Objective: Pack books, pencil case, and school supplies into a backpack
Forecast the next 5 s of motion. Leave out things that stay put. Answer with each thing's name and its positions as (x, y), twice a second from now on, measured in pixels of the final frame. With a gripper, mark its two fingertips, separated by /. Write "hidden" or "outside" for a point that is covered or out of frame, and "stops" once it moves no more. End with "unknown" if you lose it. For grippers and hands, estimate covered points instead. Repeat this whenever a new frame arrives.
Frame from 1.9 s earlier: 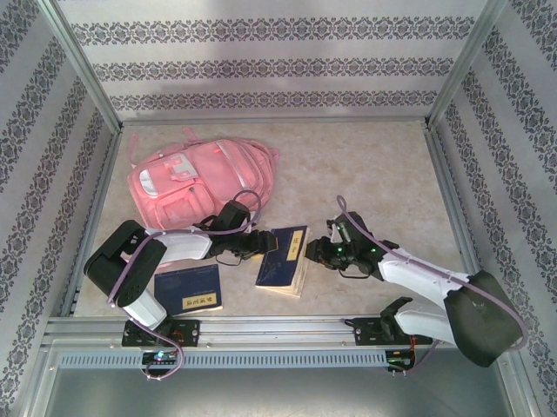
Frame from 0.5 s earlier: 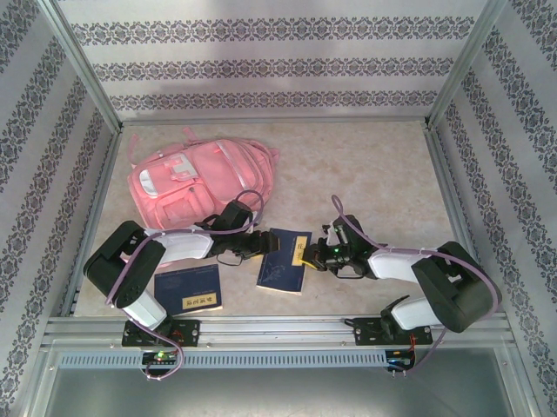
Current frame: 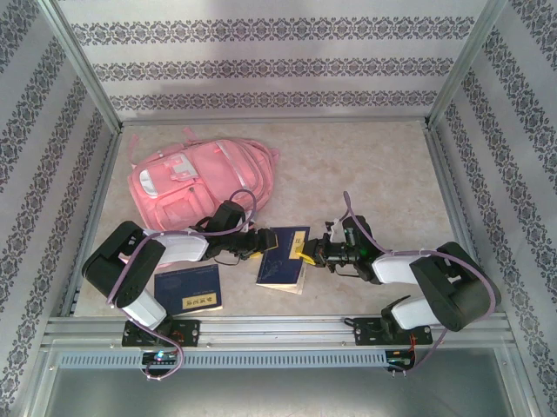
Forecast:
navy book with yellow label: (284, 258) (285, 248) (283, 243) (277, 224) (259, 196) (250, 185) (250, 181) (250, 176) (268, 177) (299, 191) (308, 217)
robot's left gripper: (268, 253)/(281, 246) (269, 253)/(281, 245) (278, 247)/(279, 246) (274, 234)/(275, 233) (254, 200)/(255, 199) (252, 194)/(252, 193) (249, 185)/(249, 183) (251, 185)/(251, 184) (247, 195)/(252, 185) (217, 175)/(230, 161) (235, 169)/(241, 161)
robot's right gripper: (298, 250)/(298, 250) (300, 240)/(300, 241) (303, 238)/(309, 246) (301, 232)/(315, 245) (298, 203)/(304, 218) (274, 186)/(277, 204) (279, 189)/(282, 206) (270, 178)/(270, 189) (276, 183)/(276, 185) (310, 202)/(312, 204) (319, 221)/(321, 223)

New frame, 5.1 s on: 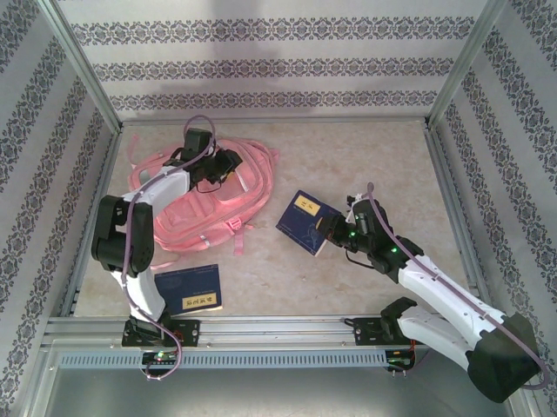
pink backpack: (204, 193) (209, 193) (284, 201) (279, 202) (278, 201) (277, 200) (278, 197) (281, 193) stops
navy book with yellow label: (310, 222) (329, 228) (373, 228) (372, 225) (350, 222) (322, 219) hidden hidden hidden hidden hidden
robot's left gripper: (238, 168)/(244, 161) (254, 163)/(254, 163) (315, 203)/(315, 203) (290, 174)/(290, 174) (289, 172)/(290, 172) (289, 167)/(289, 167) (289, 161)/(289, 161) (278, 145)/(278, 145) (286, 154)/(286, 154) (293, 167)/(298, 164) (241, 198)/(252, 195)
robot's right gripper: (319, 222)/(321, 223) (336, 228)/(338, 230) (377, 230)/(380, 231) (373, 226)/(376, 227) (378, 224)/(380, 225) (330, 224)/(332, 225) (289, 202)/(291, 203) (279, 187)/(299, 194) (328, 203)/(352, 212) (355, 218)/(379, 227) (333, 229)/(357, 231)

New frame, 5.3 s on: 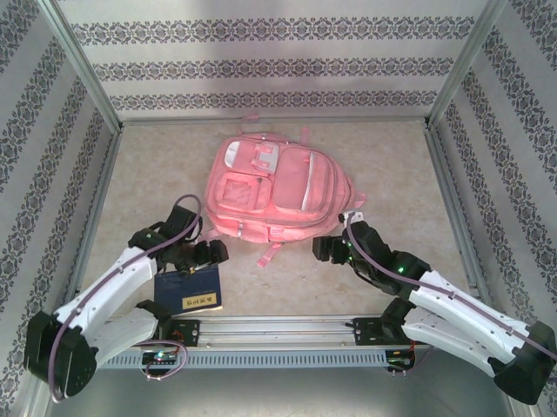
navy book with yellow label: (188, 290) (208, 284) (229, 278) (236, 276) (236, 276) (236, 276) (233, 276) (231, 276) (231, 276) (245, 271) (260, 257)
robot's left gripper: (204, 266)/(228, 257) (212, 278)/(235, 266) (256, 268)/(275, 256) (218, 260)/(239, 246) (201, 285)/(219, 271) (201, 286)/(219, 273) (202, 286)/(218, 274) (204, 284)/(217, 276) (204, 285)/(216, 277) (207, 268)/(226, 258) (220, 234)/(239, 235)
robot's right gripper: (317, 237)/(343, 235) (313, 238)/(339, 236) (304, 244)/(327, 241) (277, 266)/(288, 266) (258, 270)/(266, 272) (260, 271)/(268, 273) (261, 273)/(268, 274) (255, 271)/(263, 272) (257, 270)/(257, 270) (270, 263)/(270, 263) (287, 246)/(288, 246)

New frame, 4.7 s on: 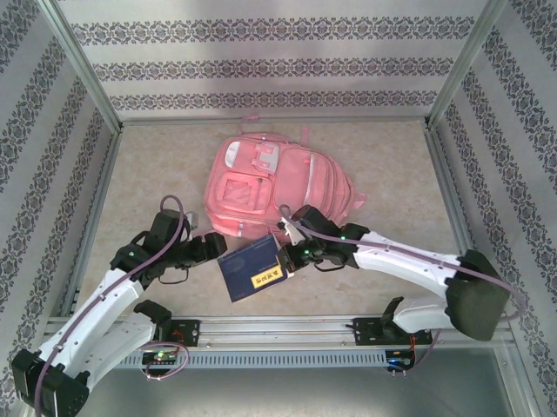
navy book with yellow label: (253, 268) (264, 252) (267, 247) (270, 243) (269, 228) (263, 199) (259, 181) (257, 179) (262, 177) (295, 169) (373, 195)
robot's left gripper: (208, 254)/(228, 246) (234, 227)/(251, 241) (252, 224)/(259, 250) (268, 245)/(268, 247) (265, 225)/(265, 227) (255, 195)/(256, 194) (248, 183)/(248, 182) (245, 184)/(246, 182) (246, 184)/(246, 182) (244, 194)/(253, 184) (300, 170)/(315, 170)
robot's right gripper: (279, 257)/(279, 257) (288, 242)/(288, 242) (285, 239)/(285, 239) (289, 240)/(289, 240) (308, 218)/(323, 202) (307, 207)/(326, 201) (278, 195)/(284, 208) (282, 185)/(284, 190) (284, 181)/(285, 184) (323, 176)/(324, 177) (394, 205)/(395, 206)

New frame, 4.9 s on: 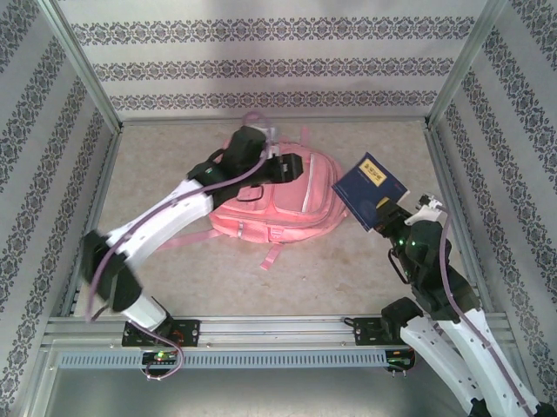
pink backpack: (278, 189) (278, 189) (278, 189) (275, 198) (274, 208) (276, 208) (275, 207) (276, 212) (276, 218) stops
navy book with yellow label: (370, 191) (385, 208) (380, 209) (362, 210) (327, 208) (322, 210) (319, 212) (312, 216) (305, 220) (293, 223) (264, 221)
robot's left gripper: (287, 168)/(304, 166) (314, 185)/(324, 186) (317, 188)/(317, 188) (290, 173)/(290, 173) (278, 187)/(292, 192) (307, 202)/(323, 214) (322, 207)/(324, 208) (300, 193)/(300, 194) (292, 199)/(292, 199) (295, 197)/(295, 197) (299, 192)/(299, 193)
robot's right gripper: (387, 198)/(388, 199) (399, 214)/(401, 215) (395, 214)/(397, 215) (383, 210)/(385, 211) (344, 205)/(345, 206) (338, 205)/(338, 206) (336, 206)/(337, 207) (339, 212)/(340, 213) (334, 214)/(335, 215) (307, 221)/(308, 222) (266, 212)/(270, 213)

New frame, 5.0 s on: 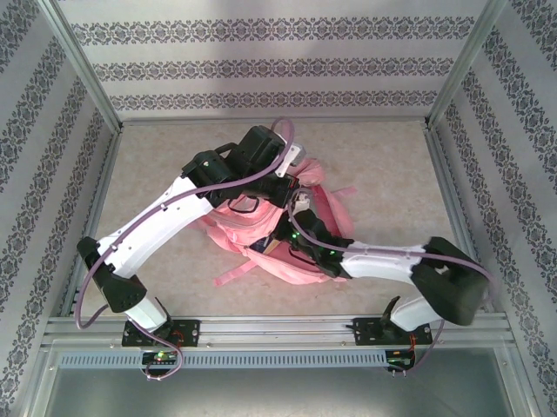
pink backpack: (277, 220) (280, 217) (281, 221) (276, 215) (267, 212) (263, 210) (261, 209) (258, 202) (255, 195) stops
robot's left gripper: (299, 192)/(299, 192) (304, 193)/(304, 193) (307, 206)/(307, 206) (308, 213)/(309, 213) (326, 214)/(333, 215) (278, 186)/(295, 188) (204, 199)/(226, 193) (201, 219)/(219, 209) (207, 223)/(222, 213) stops
robot's right gripper: (265, 212)/(269, 213) (281, 215)/(300, 218) (356, 214)/(358, 215) (304, 172)/(306, 174) (350, 165)/(368, 176) (311, 224)/(323, 223) (298, 260)/(308, 258) (309, 221)/(319, 221) (288, 246)/(306, 240) (275, 250)/(289, 247) (269, 241)/(278, 240)

